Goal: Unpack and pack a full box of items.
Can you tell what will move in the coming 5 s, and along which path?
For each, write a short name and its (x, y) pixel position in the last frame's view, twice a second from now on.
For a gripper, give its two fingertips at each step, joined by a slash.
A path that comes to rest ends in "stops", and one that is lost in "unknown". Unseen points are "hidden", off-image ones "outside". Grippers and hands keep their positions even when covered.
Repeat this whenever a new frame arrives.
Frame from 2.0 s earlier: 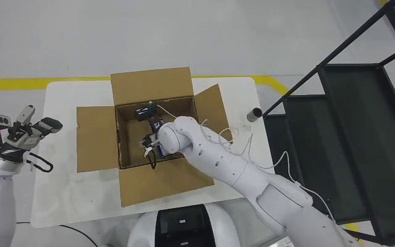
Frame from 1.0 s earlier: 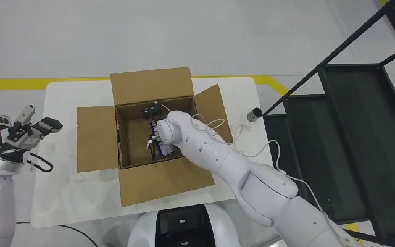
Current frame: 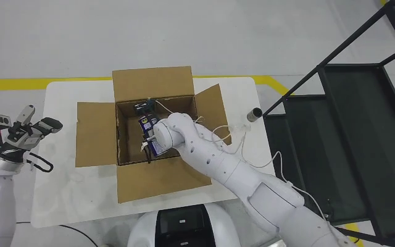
blue WD-40 spray can with red cap: (151, 132) (162, 120) (203, 120) (241, 126) (251, 127) (272, 124) (275, 130) (272, 134) (267, 133) (262, 133) (261, 133)
robot's right gripper: (143, 137)/(159, 130) (150, 124)/(169, 116) (191, 124)/(205, 115) (236, 132)/(244, 120) (237, 132)/(245, 121) (257, 123)/(266, 113) (266, 132)/(279, 126) (262, 134)/(277, 129) (256, 131)/(271, 127) (253, 131)/(267, 128) (251, 131)/(265, 128)

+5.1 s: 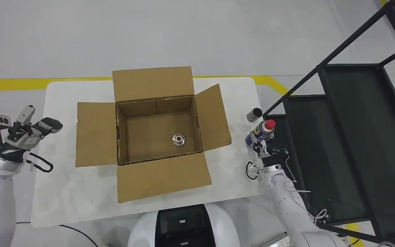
robot's right gripper: (250, 132)/(266, 129) (249, 144)/(278, 137) (247, 144)/(282, 128) (195, 155)/(223, 119) (173, 154)/(197, 118) (173, 151)/(197, 117) (159, 151)/(182, 122) stops

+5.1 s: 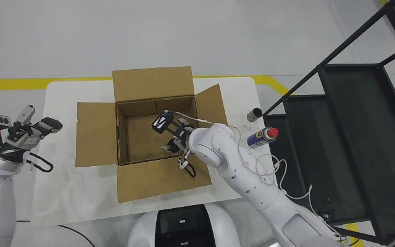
robot's right gripper: (161, 151)/(183, 123) (168, 155)/(188, 128) (168, 151)/(184, 131) (169, 149)/(184, 131) (172, 146)/(182, 135) (174, 139)/(176, 136) stops

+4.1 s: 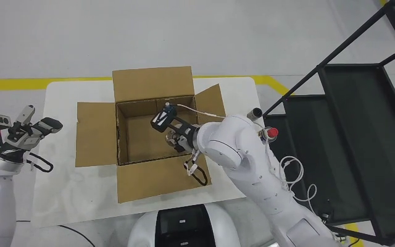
small round metal flange: (173, 138) (175, 139) (177, 139) (187, 142) (193, 145) (193, 145) (196, 148) (209, 159) (225, 167) (241, 175) (241, 172)
robot's right gripper: (172, 140)/(176, 136) (171, 139)/(174, 135) (171, 139)/(174, 135) (190, 144)/(193, 140) (192, 147)/(195, 143) (192, 147)/(195, 143) (192, 148)/(195, 144) (211, 159)/(214, 155) (238, 172)/(241, 169) (240, 176)/(243, 174) (239, 169)/(242, 167)

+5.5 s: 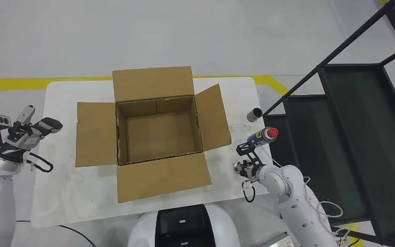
small round metal flange: (240, 168) (238, 165) (239, 164) (239, 164) (239, 164) (239, 164) (239, 164) (239, 165) (239, 169) (230, 169) (210, 160)
robot's right gripper: (238, 168)/(241, 166) (234, 166)/(241, 163) (226, 174)/(252, 161) (228, 178)/(253, 163) (225, 175)/(250, 161) (227, 169)/(248, 161) (228, 168)/(247, 162) (237, 165)/(240, 164) (237, 169)/(239, 168) (235, 170)/(238, 168) (205, 164)/(206, 161)

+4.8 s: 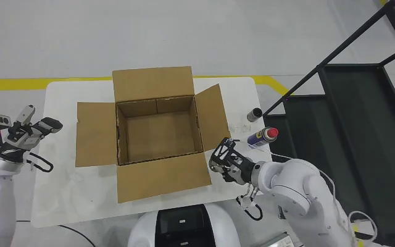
small round metal flange: (217, 164) (200, 155) (183, 145) (173, 139) (175, 136) stops
robot's right gripper: (216, 165)/(218, 162) (188, 156)/(190, 153) (173, 142)/(175, 139) (171, 137)/(173, 135) (172, 135)/(174, 133) (157, 146)/(179, 124) (175, 168)/(194, 129) (222, 152)/(241, 117) (228, 152)/(247, 118) (264, 134)/(290, 116) (263, 136)/(291, 123)

